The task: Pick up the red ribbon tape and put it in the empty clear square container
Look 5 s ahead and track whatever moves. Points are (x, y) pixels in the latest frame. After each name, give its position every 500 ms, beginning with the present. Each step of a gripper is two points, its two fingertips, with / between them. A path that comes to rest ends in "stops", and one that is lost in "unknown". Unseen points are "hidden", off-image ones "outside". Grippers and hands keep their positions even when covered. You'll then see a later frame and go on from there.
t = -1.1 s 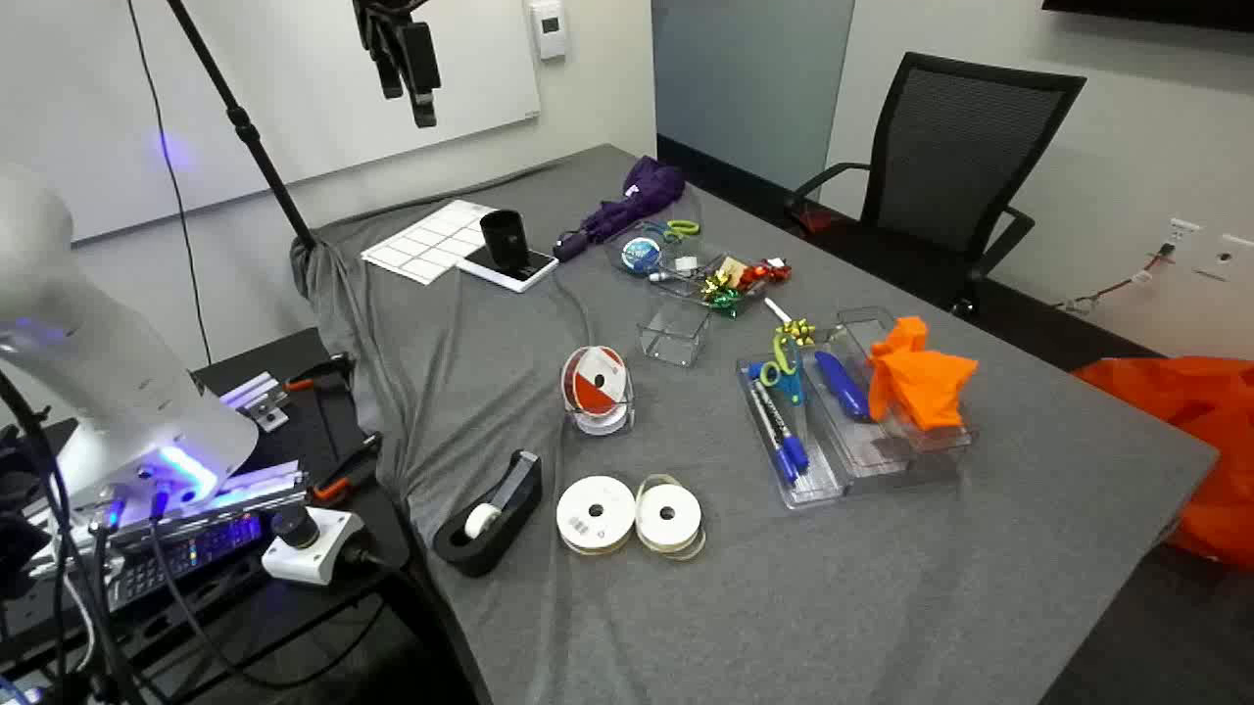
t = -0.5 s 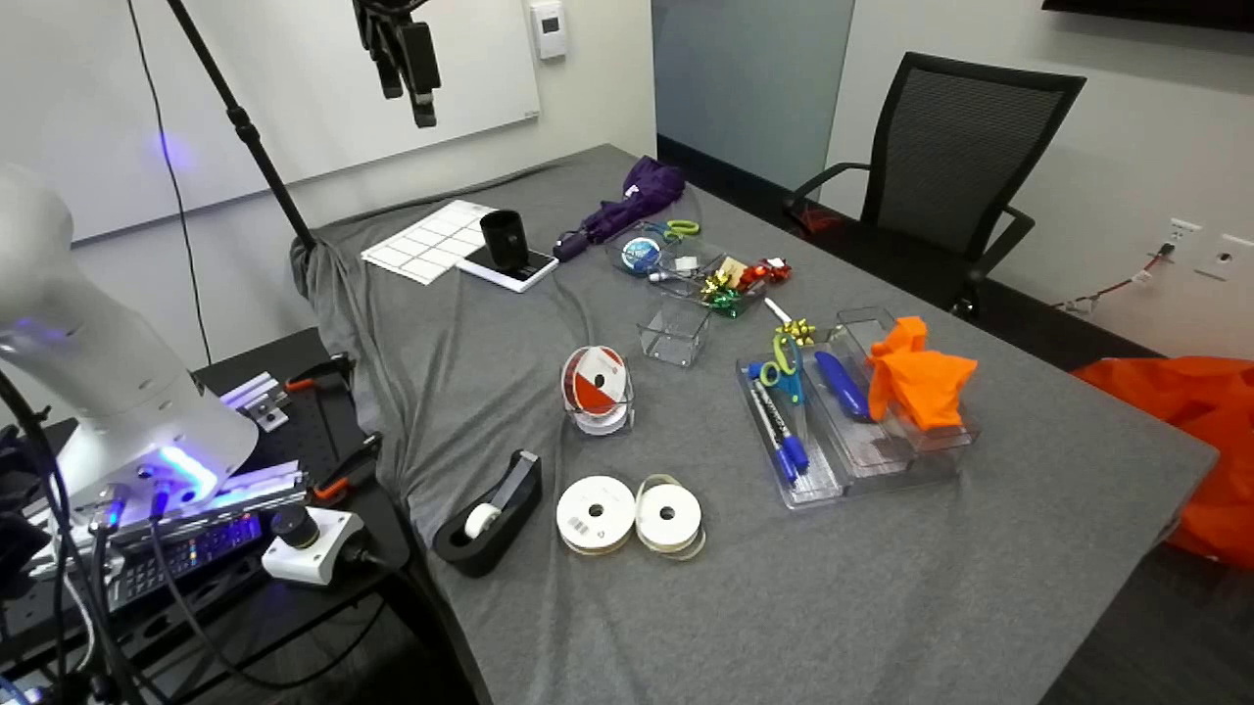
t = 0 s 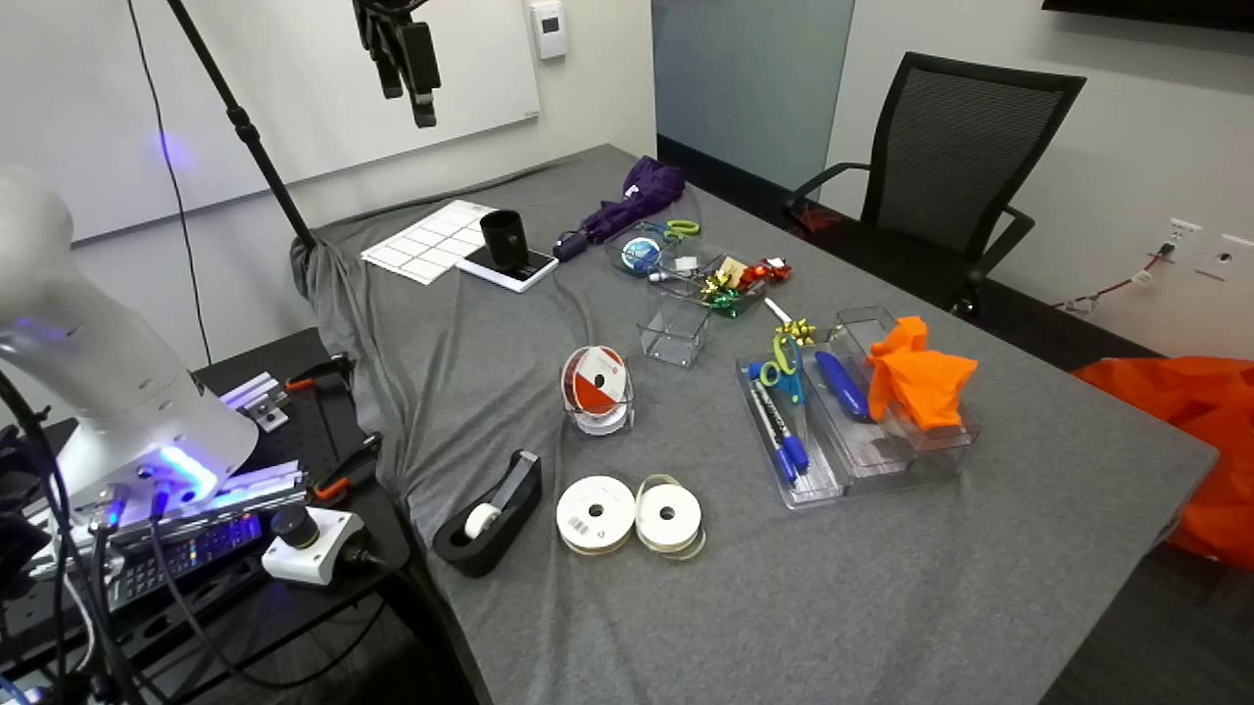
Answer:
robot gripper: (394, 94)/(425, 123) (394, 94)/(425, 123) (397, 97)/(430, 125) (448, 141)/(490, 162) (507, 204)/(561, 223) (521, 260)/(580, 281) (528, 286)/(588, 305) (546, 281)/(604, 299) (559, 304)/(613, 324) (568, 325)/(610, 346) (576, 346)/(608, 368)

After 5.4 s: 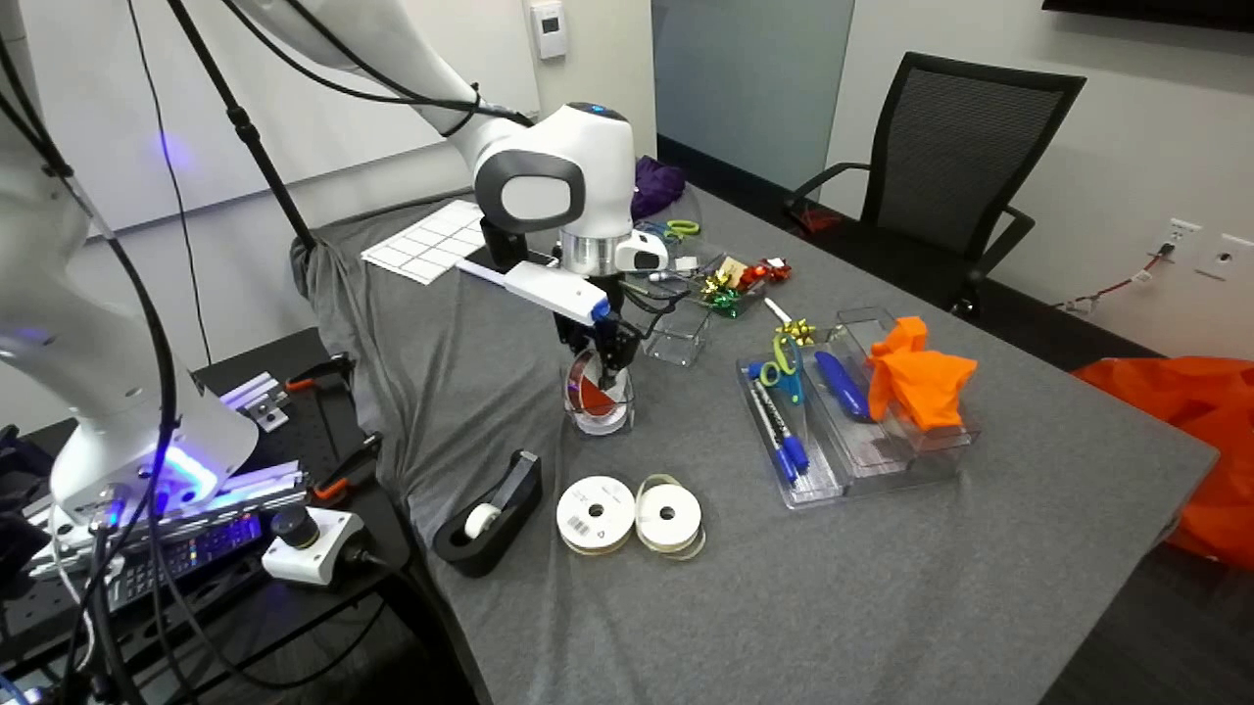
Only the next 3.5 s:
red ribbon spool: (596, 382) (594, 340) (592, 299) (609, 292) (637, 308) (665, 324) stops
robot gripper: (582, 362)/(605, 386) (585, 325)/(602, 344) (588, 287)/(599, 303) (611, 280)/(618, 293) (647, 292)/(652, 305) (683, 305)/(687, 317) (684, 304)/(699, 323) (677, 300)/(705, 329)

